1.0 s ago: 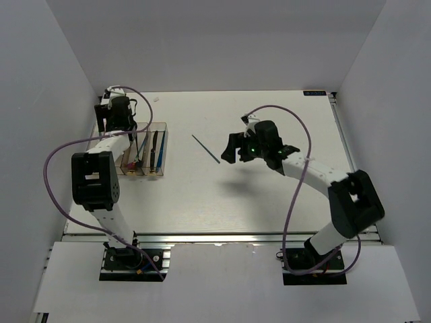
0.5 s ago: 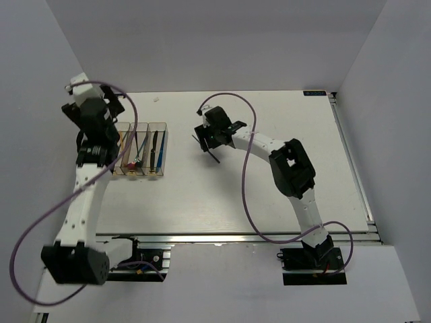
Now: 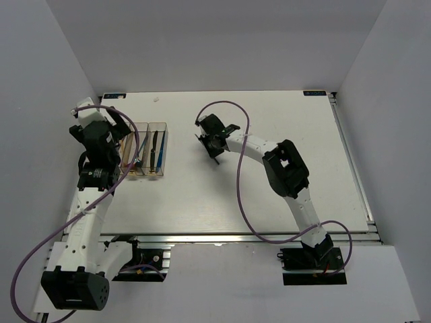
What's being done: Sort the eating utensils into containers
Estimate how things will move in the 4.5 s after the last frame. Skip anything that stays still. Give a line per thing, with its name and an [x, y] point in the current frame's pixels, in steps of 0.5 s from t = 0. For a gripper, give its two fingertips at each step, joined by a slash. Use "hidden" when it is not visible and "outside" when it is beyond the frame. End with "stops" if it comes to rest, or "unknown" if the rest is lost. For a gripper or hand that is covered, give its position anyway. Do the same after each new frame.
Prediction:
dark blue chopstick: [207, 149] [220, 167] [204, 156] [185, 152] [164, 127] hidden hidden hidden [120, 148] [120, 148]
robot's left gripper: [94, 130]/[117, 118] [134, 131]/[153, 124] [185, 146]/[198, 140] [194, 142]/[195, 142] [152, 110]/[152, 110] [109, 118]/[109, 118] [108, 127]/[108, 127] [92, 120]/[110, 117] [77, 122]/[102, 108] [97, 160]/[120, 148]
robot's right gripper: [212, 156]/[213, 155] [224, 173]/[224, 173] [207, 165]/[207, 165] [194, 167]/[194, 167] [216, 157]/[231, 155] [225, 174]/[239, 169] [224, 175]/[238, 170] [225, 174]/[239, 169] [243, 165]/[263, 162] [277, 154]/[301, 153]

